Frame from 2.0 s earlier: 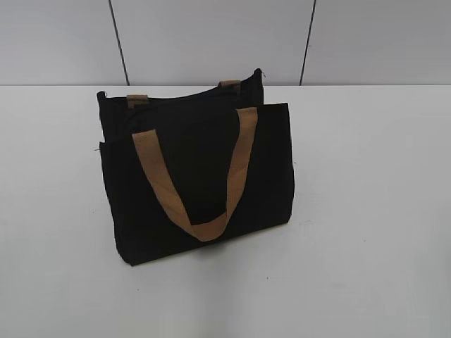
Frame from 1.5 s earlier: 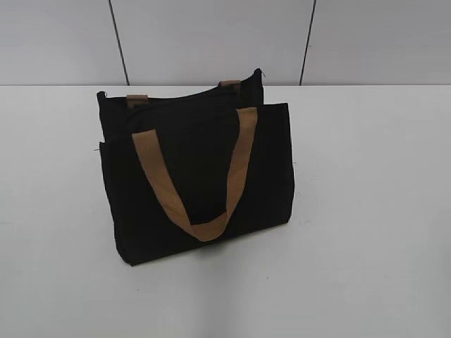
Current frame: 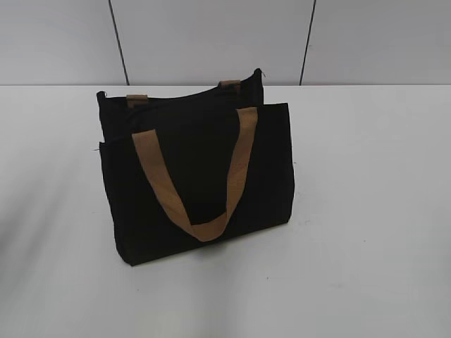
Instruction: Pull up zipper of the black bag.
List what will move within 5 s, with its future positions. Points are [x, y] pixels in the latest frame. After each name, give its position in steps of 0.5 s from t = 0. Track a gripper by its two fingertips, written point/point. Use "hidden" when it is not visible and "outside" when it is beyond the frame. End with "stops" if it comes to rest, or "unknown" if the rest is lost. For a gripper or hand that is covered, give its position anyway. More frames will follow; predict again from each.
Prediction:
metal zipper pull with ring: hidden hidden hidden hidden hidden hidden hidden hidden [68, 99] [105, 115] [107, 111]
robot's left gripper: outside [18, 118]/[46, 123] [61, 161]/[86, 165] [72, 187]/[96, 193] [94, 204]/[115, 212] [109, 195]/[130, 205] [109, 184]/[126, 192] [119, 189]/[120, 189] [78, 127]/[78, 127] [63, 109]/[63, 109] [75, 90]/[76, 90]

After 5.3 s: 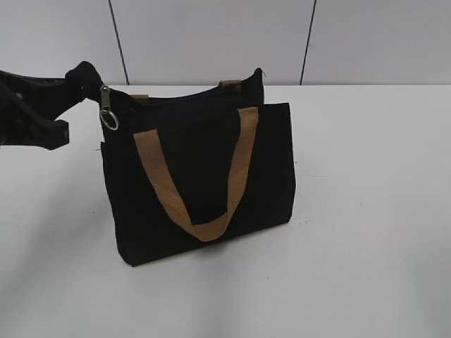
metal zipper pull with ring: [108, 108] [108, 108] [108, 108] [108, 108] [108, 108] [108, 108] [107, 109] [106, 111] [103, 113] [99, 115] [98, 114]
robot's left gripper: [75, 92]/[76, 92] [75, 92]/[76, 92] [75, 92]/[76, 92] [75, 92]/[76, 92] [75, 92]/[76, 92] [76, 88]/[76, 88] [76, 83]/[76, 83] [76, 83]/[76, 83] [63, 118]/[64, 118] [63, 139]/[63, 139] [62, 141]/[62, 141]
robot's right gripper: outside [438, 215]/outside [282, 145]/[295, 121] [156, 142]/[171, 120] [128, 145]/[142, 125] [117, 142]/[133, 124] [104, 124]/[118, 113] [112, 120]/[112, 120] [120, 127]/[120, 127] [117, 125]/[117, 125] [110, 118]/[110, 118]

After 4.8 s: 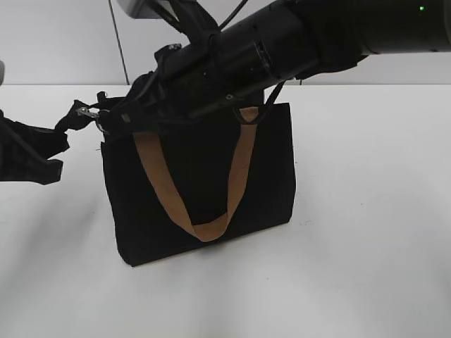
metal zipper pull with ring: [96, 115] [101, 111] [111, 111] [120, 119] [135, 121] [169, 103] [203, 89] [238, 83] [247, 89] [243, 98] [243, 98]
robot's left gripper: [62, 141]/[62, 141] [60, 145]/[61, 145] [59, 150]/[59, 150] [50, 170]/[50, 170] [47, 175]/[47, 175] [51, 166]/[51, 166] [48, 171]/[48, 171] [46, 175]/[46, 175] [44, 178]/[49, 179] [29, 200]/[55, 202] outside/[16, 193]
robot's right gripper: [112, 121]/[112, 121] [123, 108]/[123, 108] [134, 105]/[134, 105] [137, 108]/[137, 108] [156, 117]/[156, 117] [196, 102]/[196, 102] [219, 85]/[219, 85] [268, 75]/[268, 75] [262, 82]/[267, 80] [272, 75]/[288, 72] [306, 121]/[324, 113]

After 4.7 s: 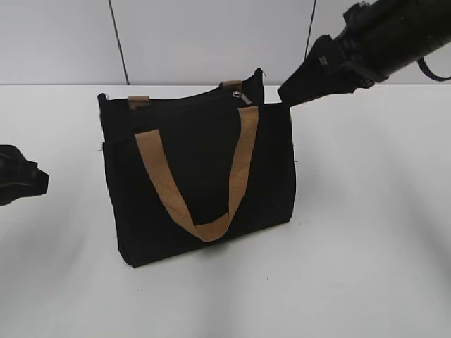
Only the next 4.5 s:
robot's left gripper: [21, 184]/[48, 186] outside outside outside stops
robot's right gripper: [281, 96]/[297, 92] [323, 125]/[342, 115] [423, 189]/[445, 171] outside stops

